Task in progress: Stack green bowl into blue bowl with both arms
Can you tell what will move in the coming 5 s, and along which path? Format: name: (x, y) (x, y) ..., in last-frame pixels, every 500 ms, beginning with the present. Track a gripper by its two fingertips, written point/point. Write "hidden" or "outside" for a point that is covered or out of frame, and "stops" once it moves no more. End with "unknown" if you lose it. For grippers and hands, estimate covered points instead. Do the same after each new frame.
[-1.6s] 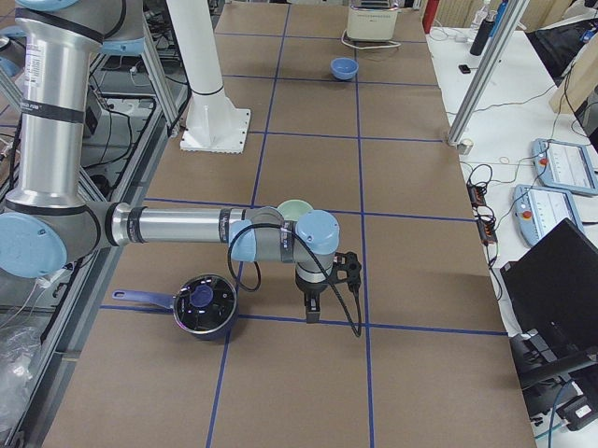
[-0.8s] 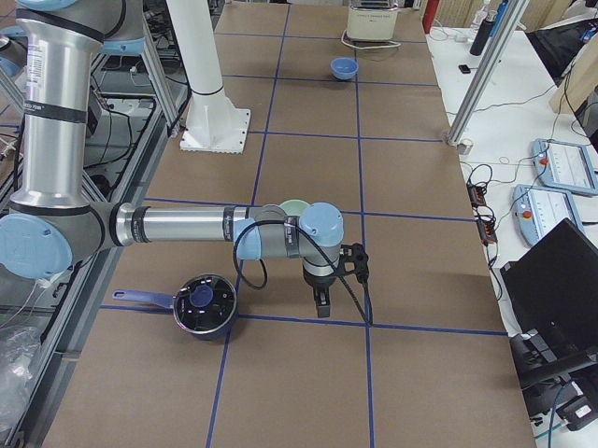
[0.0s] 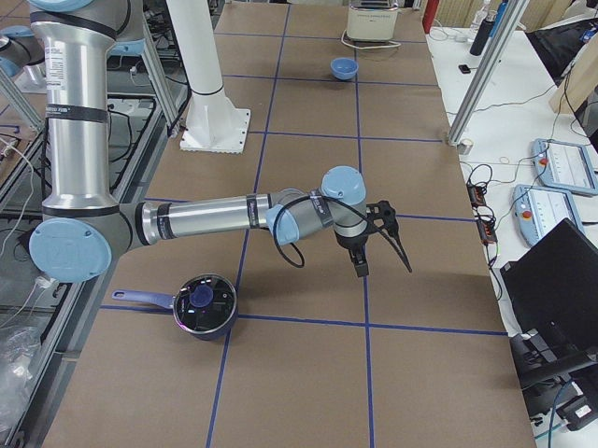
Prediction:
blue bowl: (344, 68) (344, 68) (344, 68) (344, 68) (346, 69) (348, 70) (345, 78) (337, 99) (328, 121) (325, 128) (325, 129)
robot's left gripper: outside (351, 13)/(344, 18) (346, 34)/(344, 40) (349, 51)/(346, 58) (349, 60)/(347, 65) (349, 61)/(349, 62) (349, 69)/(349, 69) (335, 98)/(334, 98) (330, 115)/(329, 115) (329, 115)/(328, 118) (332, 93)/(329, 103)
robot's right gripper: (352, 244)/(361, 272) (350, 213)/(355, 238) (347, 210)/(352, 233) (347, 210)/(352, 233) (347, 210)/(352, 233) (347, 210)/(352, 233) (348, 210)/(352, 233) stops

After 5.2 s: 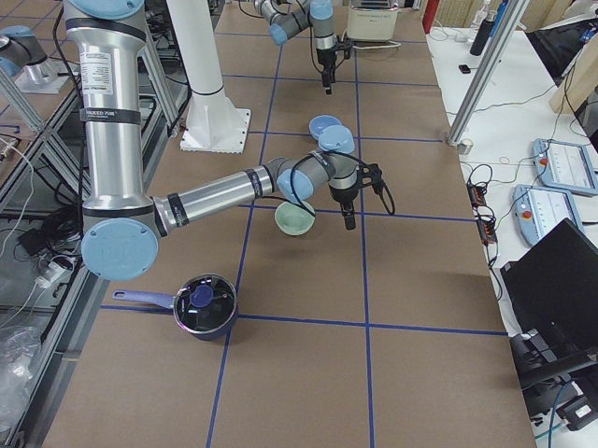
green bowl: (294, 217) (294, 217) (294, 217) (294, 217) (294, 217) (294, 216) (299, 202) (313, 162) (328, 123) (329, 117) (327, 122)
robot's left gripper: (337, 71)/(333, 81) (357, 22)/(350, 31) outside outside outside outside outside stops
robot's right gripper: (342, 202)/(347, 226) (310, 200)/(314, 224) (295, 204)/(298, 226) (286, 216)/(289, 238) (294, 223)/(297, 242) (296, 229)/(297, 234) (299, 222)/(299, 223) (323, 171)/(323, 172) (329, 125)/(329, 126) (325, 128)/(325, 128) (321, 132)/(321, 132)

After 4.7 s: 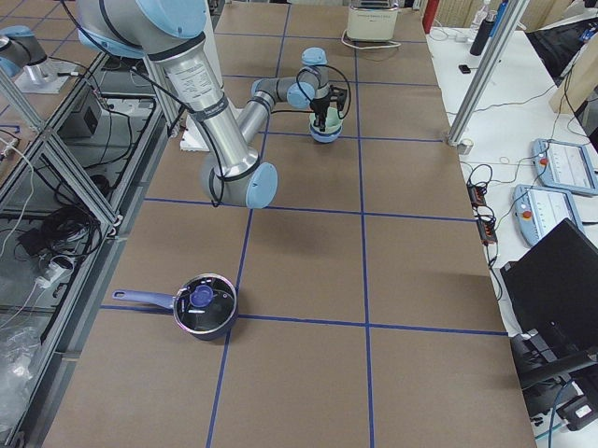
robot's right gripper: (323, 130)/(323, 131) (321, 133)/(321, 133) (324, 134)/(324, 135) (324, 135)/(324, 136) (327, 129)/(324, 138) (351, 135)/(347, 153) (373, 169)/(376, 190) (361, 234)/(367, 260) (322, 288)/(319, 319) (319, 307)/(314, 340) (315, 310)/(314, 343)

